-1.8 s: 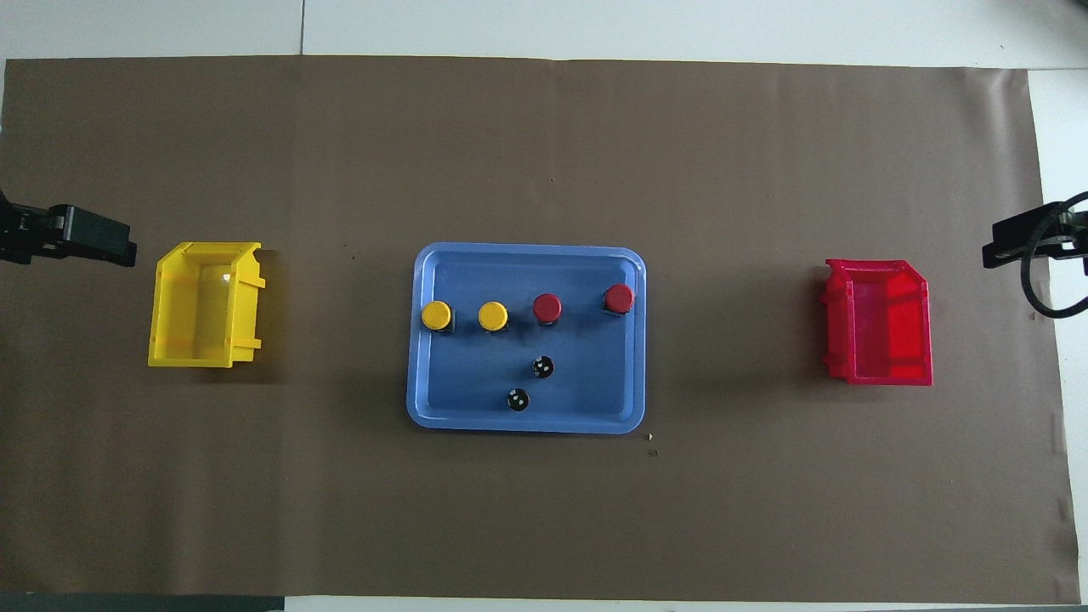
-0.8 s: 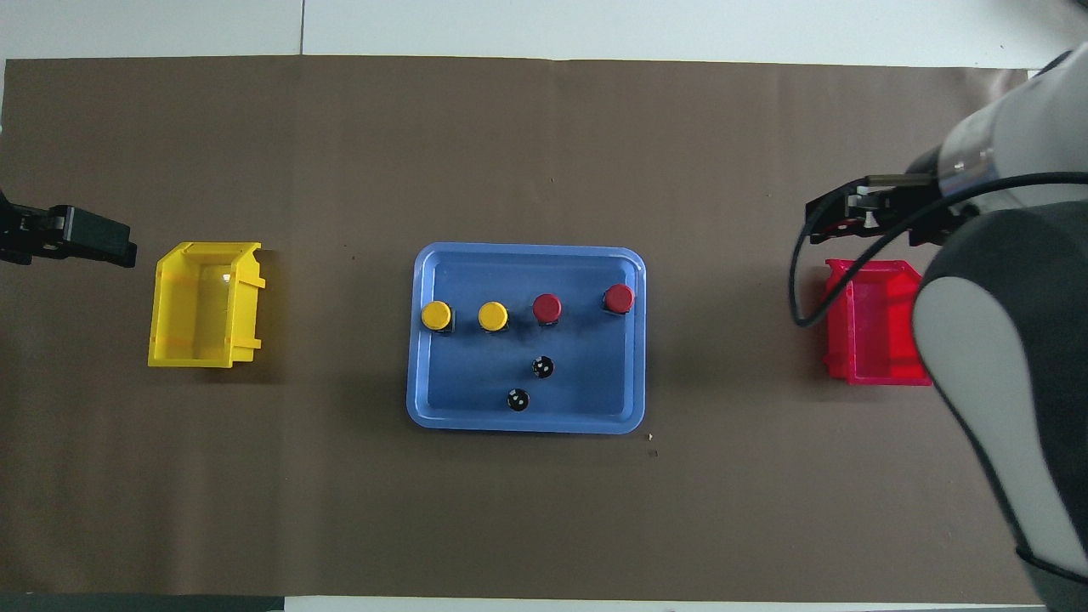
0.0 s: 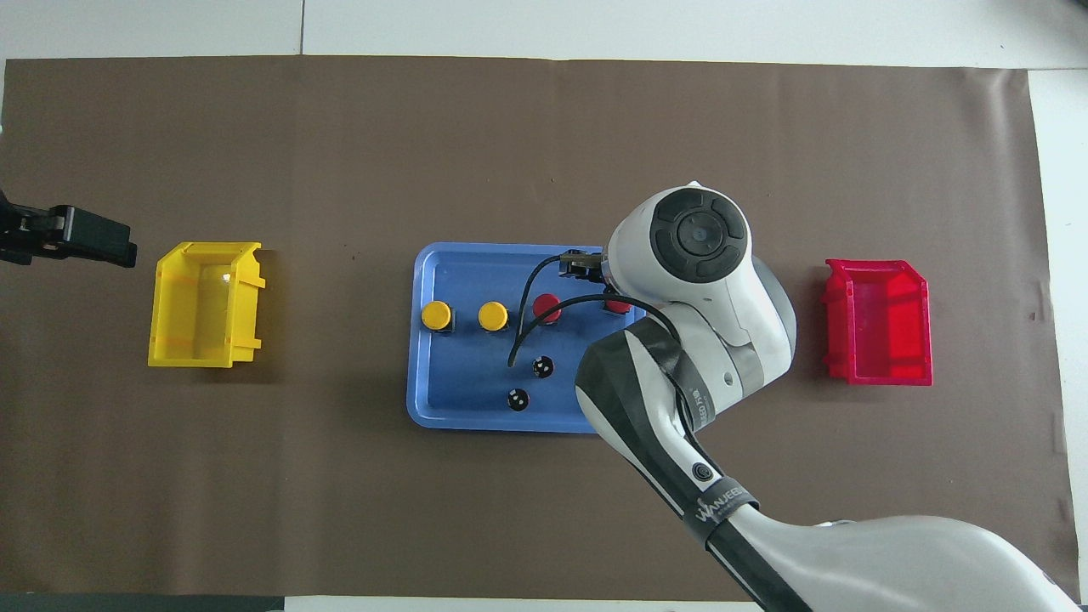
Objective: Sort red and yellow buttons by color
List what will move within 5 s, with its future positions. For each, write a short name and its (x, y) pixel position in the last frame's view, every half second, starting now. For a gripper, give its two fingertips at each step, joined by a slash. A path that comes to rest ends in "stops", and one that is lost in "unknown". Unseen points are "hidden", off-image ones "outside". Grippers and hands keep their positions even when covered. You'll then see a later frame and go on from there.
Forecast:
red button: (619, 299) hidden hidden (819, 272) hidden hidden hidden hidden hidden hidden hidden
yellow button: (437, 316) (437, 316) (437, 316) (437, 316) (437, 316) (437, 316) (437, 316) (437, 316) (437, 316) (437, 316) (393, 299)
robot's left gripper: (123, 254)/(26, 253) (123, 254)/(26, 253) (123, 254)/(26, 253) (123, 254)/(26, 253) (174, 238)/(79, 240) (403, 279)/(332, 285) (449, 299)/(398, 303) (453, 308)/(404, 311) (450, 308)/(411, 311) (446, 311)/(418, 313) (411, 287)/(379, 290)
robot's right gripper: (647, 276)/(583, 270) (651, 292)/(596, 291) (632, 294)/(596, 294) (685, 273)/(660, 275) (925, 303)/(898, 307) (922, 333)/(897, 337) (905, 332)/(881, 336) (897, 336)/(874, 340) (899, 338)/(867, 344) (916, 327)/(877, 334) (876, 285)/(830, 290)

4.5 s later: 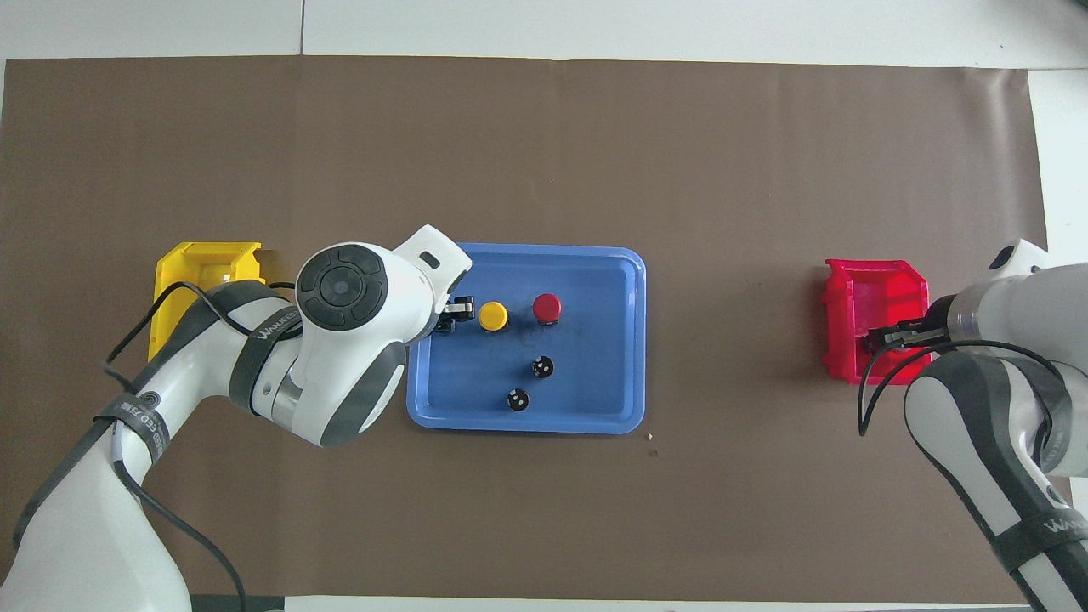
red button: (547, 309) (547, 309) (547, 309) hidden hidden hidden hidden hidden (836, 228) (884, 253) (884, 290)
yellow button: (437, 316) (393, 299) (216, 291) (184, 314) (201, 332) (199, 335) (199, 335) (199, 335) hidden (199, 335) (199, 335)
robot's left gripper: (446, 311)/(418, 313) (411, 287)/(379, 290) (219, 276)/(183, 277) (179, 308)/(147, 308) (206, 327)/(177, 327) (211, 326)/(164, 326) (175, 281)/(99, 279) (264, 238)/(184, 235) (488, 277)/(422, 281) (521, 305)/(458, 307) (522, 305)/(461, 309)
robot's right gripper: (916, 327)/(877, 334) (877, 285)/(830, 290) (609, 272)/(564, 266) (566, 293)/(525, 292) (571, 299)/(525, 297) (564, 307)/(520, 306) (560, 307)/(526, 307) (615, 262)/(584, 263) (862, 222)/(830, 225) (921, 246)/(892, 252) (907, 280)/(879, 285)

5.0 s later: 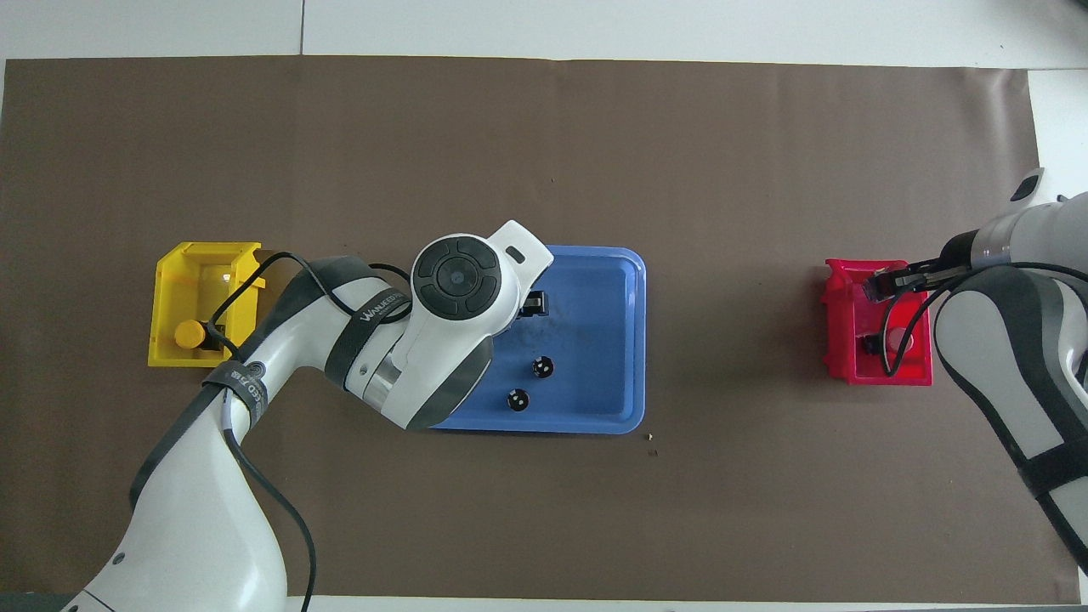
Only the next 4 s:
yellow button: hidden hidden hidden hidden (178, 257) (200, 273) stops
robot's left gripper: (522, 305)/(461, 308) (506, 311)/(479, 313) (452, 272)/(422, 276) (219, 230)/(185, 229) (174, 253)/(143, 249) (210, 273)/(182, 269) (222, 276)/(191, 271) (208, 261)/(163, 255) (127, 215)/(43, 209)
robot's right gripper: (908, 278)/(881, 284) (893, 295)/(867, 300) (890, 299)/(864, 304) (926, 286)/(869, 296) (1020, 252)/(945, 265) outside/(1017, 260) outside/(1005, 268) stops

